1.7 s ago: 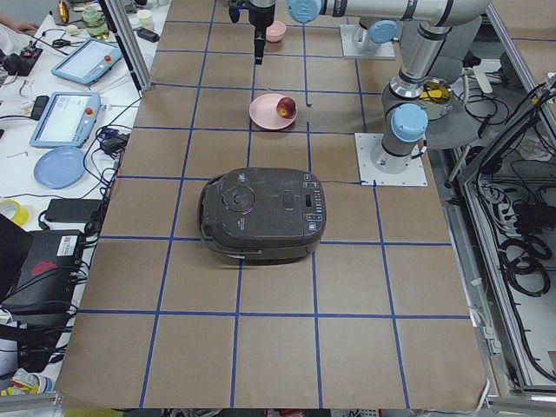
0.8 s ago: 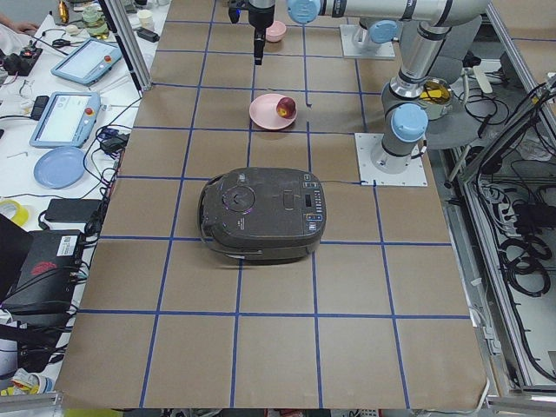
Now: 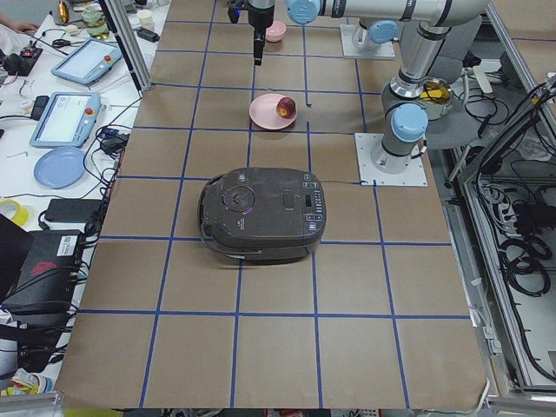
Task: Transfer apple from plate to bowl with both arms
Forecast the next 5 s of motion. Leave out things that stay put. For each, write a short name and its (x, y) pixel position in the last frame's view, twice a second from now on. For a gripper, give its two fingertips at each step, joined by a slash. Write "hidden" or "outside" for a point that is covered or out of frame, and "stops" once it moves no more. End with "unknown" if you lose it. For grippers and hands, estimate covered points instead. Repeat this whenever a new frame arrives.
small pink bowl: (274, 31) (274, 31) (274, 31) (274, 31) hidden hidden hidden (274, 31) (270, 31) (266, 31) (267, 46)
robot's left gripper: (258, 67)/(260, 50) (258, 67)/(260, 50) (258, 67)/(260, 50) (260, 67)/(262, 50) (268, 74)/(274, 59) (274, 95)/(281, 82) (277, 107)/(285, 94) (280, 110)/(289, 97) (280, 114)/(290, 102) (279, 117)/(288, 105) (276, 112)/(283, 104)
robot's right gripper: outside outside outside outside outside outside (263, 8)/outside (270, 34)/(271, 25) (271, 33)/(271, 32) (266, 30)/(266, 30) (264, 45)/(264, 45)

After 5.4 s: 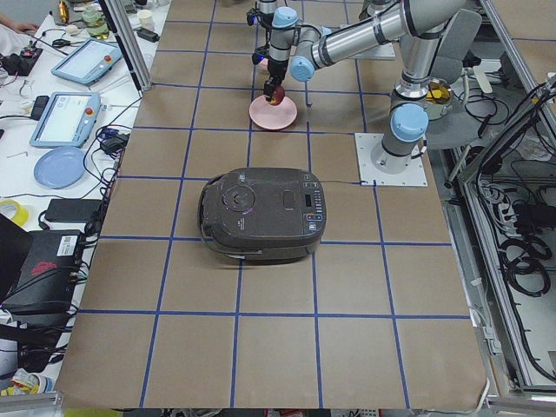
red apple: (275, 95) (273, 86) (270, 76) (267, 65) (265, 55) (269, 57) (271, 60) stops
robot's left gripper: (269, 102)/(275, 94) (267, 96)/(271, 85) (265, 84)/(264, 72) (263, 68)/(260, 58) (264, 66)/(261, 55) (267, 66)/(265, 56) (271, 68)/(269, 58) (271, 70)/(270, 60) (271, 71)/(270, 60) (261, 66)/(261, 54) (250, 66)/(254, 54)
robot's right gripper: (270, 59)/(270, 58) (267, 58)/(267, 52) (256, 15)/(258, 4) outside outside outside stops

